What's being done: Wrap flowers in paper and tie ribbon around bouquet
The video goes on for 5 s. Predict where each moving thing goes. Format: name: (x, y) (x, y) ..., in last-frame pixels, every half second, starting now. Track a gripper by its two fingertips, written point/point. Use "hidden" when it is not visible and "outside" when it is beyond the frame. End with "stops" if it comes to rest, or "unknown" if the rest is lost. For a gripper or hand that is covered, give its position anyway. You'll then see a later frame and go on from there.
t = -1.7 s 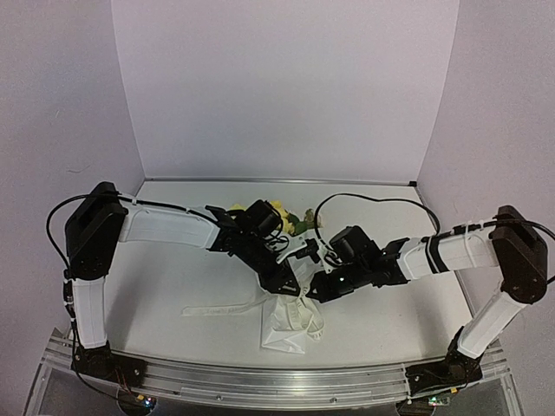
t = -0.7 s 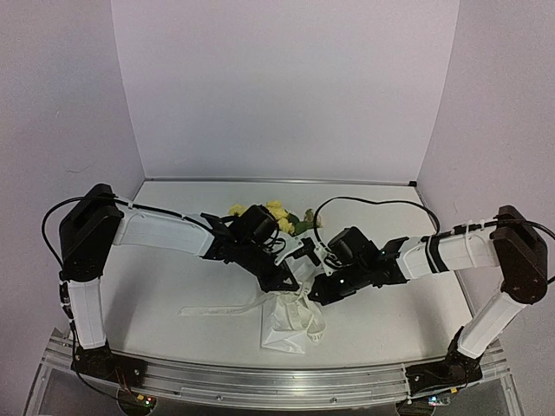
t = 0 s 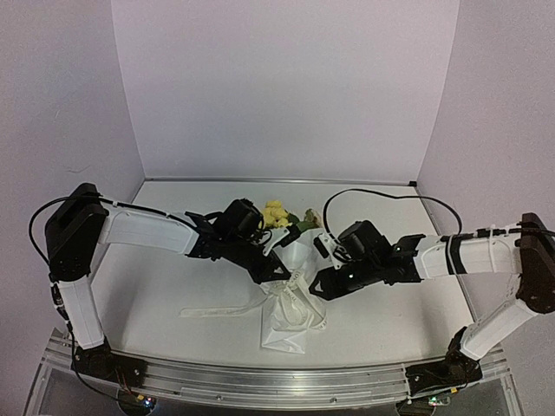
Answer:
cream printed ribbon: (276, 303) (274, 302) (273, 300) (272, 298) (273, 294) (274, 291) (274, 289) (273, 287) (275, 287) (277, 288) (279, 291)
left gripper: (288, 279)/(291, 276) (284, 275)/(288, 271) (280, 274)/(283, 270) (273, 274)/(276, 270) (263, 276)/(266, 271) (249, 277)/(251, 273) (235, 278)/(237, 274) (221, 277)/(223, 272) (213, 274)/(215, 270) (215, 275)/(217, 270) (222, 270)/(225, 264)
right gripper: (309, 289)/(312, 295) (299, 299)/(303, 305) (296, 301)/(300, 306) (302, 295)/(305, 300) (311, 288)/(313, 292) (319, 281)/(322, 285) (323, 275)/(326, 279) (330, 269)/(333, 274) (335, 270)/(338, 275) (335, 270)/(340, 277) (336, 280)/(341, 286)

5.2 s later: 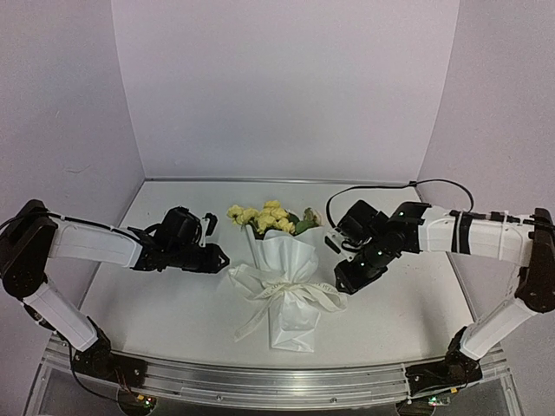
left gripper: (226, 266)/(230, 260) (225, 265)/(229, 259) (226, 267)/(230, 261) (229, 276)/(237, 269) (233, 284)/(243, 276) (236, 289)/(249, 279) (247, 294)/(260, 284) (255, 300)/(265, 292) (262, 305)/(269, 299) (266, 305)/(269, 300) (262, 291)/(265, 287)
right gripper: (336, 286)/(342, 292) (321, 298)/(327, 304) (313, 304)/(319, 309) (317, 297)/(322, 304) (321, 290)/(326, 298) (335, 296)/(338, 303) (344, 300)/(347, 306) (347, 301)/(350, 307) (349, 301)/(352, 307) (350, 301)/(354, 307) (354, 303)/(358, 309)

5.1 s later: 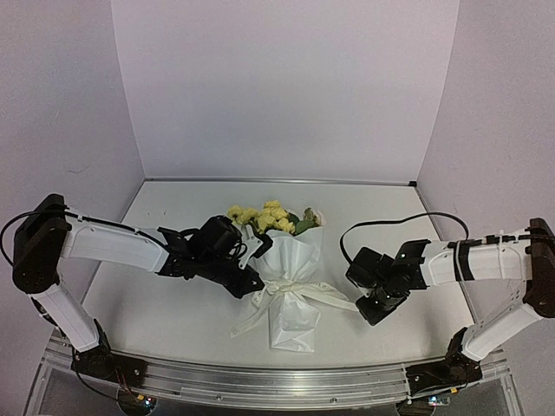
cream printed ribbon: (290, 296) (290, 299) (290, 301) (288, 300) (287, 300) (287, 299) (288, 299) (291, 299) (287, 297) (281, 296) (279, 295)
left gripper: (262, 289)/(265, 285) (252, 292)/(254, 288) (248, 292)/(251, 287) (246, 289)/(249, 285) (245, 288)/(248, 283) (243, 285)/(246, 280) (240, 282)/(243, 277) (232, 286)/(235, 281) (224, 285)/(226, 280) (220, 283)/(221, 279) (217, 279)/(219, 276)
right gripper: (355, 303)/(358, 309) (357, 307)/(362, 314) (331, 299)/(338, 306) (315, 294)/(321, 304) (310, 292)/(315, 303) (311, 292)/(316, 302) (319, 291)/(323, 301) (324, 287)/(328, 296) (323, 284)/(327, 292) (320, 281)/(324, 290) (318, 279)/(323, 289)

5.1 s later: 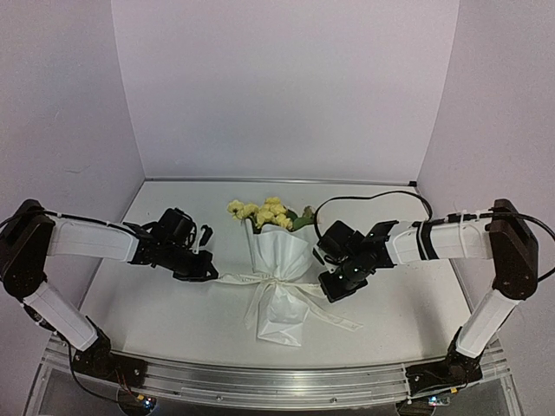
paper-wrapped yellow flower bouquet: (278, 264) (278, 263) (278, 265) (262, 263) (257, 263) (269, 264) (278, 263) stops
cream printed ribbon: (278, 295) (275, 293) (276, 294) (253, 294) (250, 296) (275, 300) (291, 296) (293, 296) (296, 297) stops
left gripper: (217, 278)/(219, 275) (212, 277)/(214, 273) (212, 277)/(213, 273) (197, 278)/(199, 274) (209, 279)/(211, 275) (239, 287)/(241, 283) (241, 284)/(244, 278) (252, 292)/(256, 286) (255, 296)/(259, 291) (259, 300)/(263, 295) (262, 303)/(266, 298)
right gripper: (318, 278)/(323, 289) (320, 274)/(324, 289) (325, 276)/(329, 293) (340, 285)/(347, 304) (339, 284)/(348, 305) (327, 282)/(336, 303) (327, 282)/(334, 303) (317, 290)/(322, 300) (302, 287)/(307, 295) (287, 284)/(292, 290) (276, 282)/(281, 286)

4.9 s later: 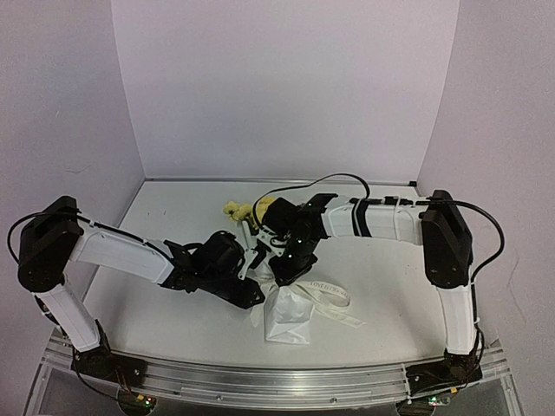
cream printed ribbon: (300, 297) (300, 297) (299, 299) (294, 300) (288, 300) (283, 300) (278, 300) stops
left gripper: (261, 303)/(265, 298) (263, 302)/(266, 298) (259, 297)/(261, 293) (250, 293)/(252, 289) (239, 291)/(241, 287) (229, 292)/(230, 287) (220, 294)/(222, 290) (217, 301)/(219, 296) (221, 306)/(223, 301) (221, 305)/(224, 301) (221, 298)/(225, 293)
right gripper: (277, 282)/(281, 286) (276, 282)/(280, 286) (276, 282)/(281, 286) (272, 282)/(277, 287) (269, 283)/(273, 287) (268, 284)/(272, 288) (268, 284)/(273, 289) (275, 284)/(280, 289) (297, 291)/(303, 296) (302, 299)/(308, 305) (303, 298)/(308, 305)

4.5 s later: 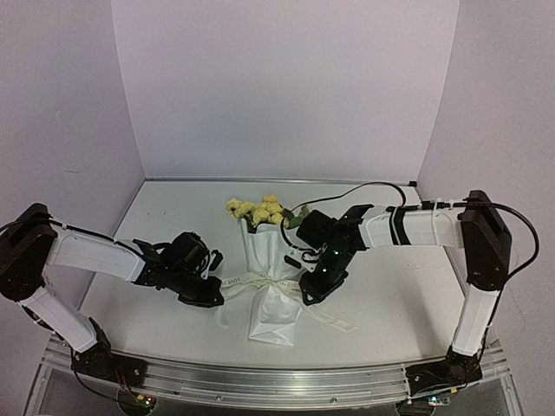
cream printed ribbon: (277, 297) (275, 297) (274, 297) (273, 296) (273, 296) (273, 296) (273, 297) (272, 297) (270, 297) (266, 298) (262, 299)
left gripper: (221, 305)/(224, 301) (221, 298)/(225, 293) (222, 291)/(226, 285) (222, 289)/(226, 279) (222, 294)/(226, 276) (222, 298)/(225, 274) (215, 295)/(218, 270) (212, 291)/(213, 266) (209, 289)/(210, 264) (206, 289)/(206, 264) (203, 289)/(205, 264)
right gripper: (303, 299)/(308, 306) (303, 298)/(308, 305) (303, 297)/(308, 304) (304, 296)/(308, 303) (304, 296)/(308, 302) (305, 295)/(309, 301) (308, 291)/(313, 297) (311, 290)/(315, 296) (313, 292)/(317, 298) (313, 295)/(318, 302) (302, 297)/(308, 304)

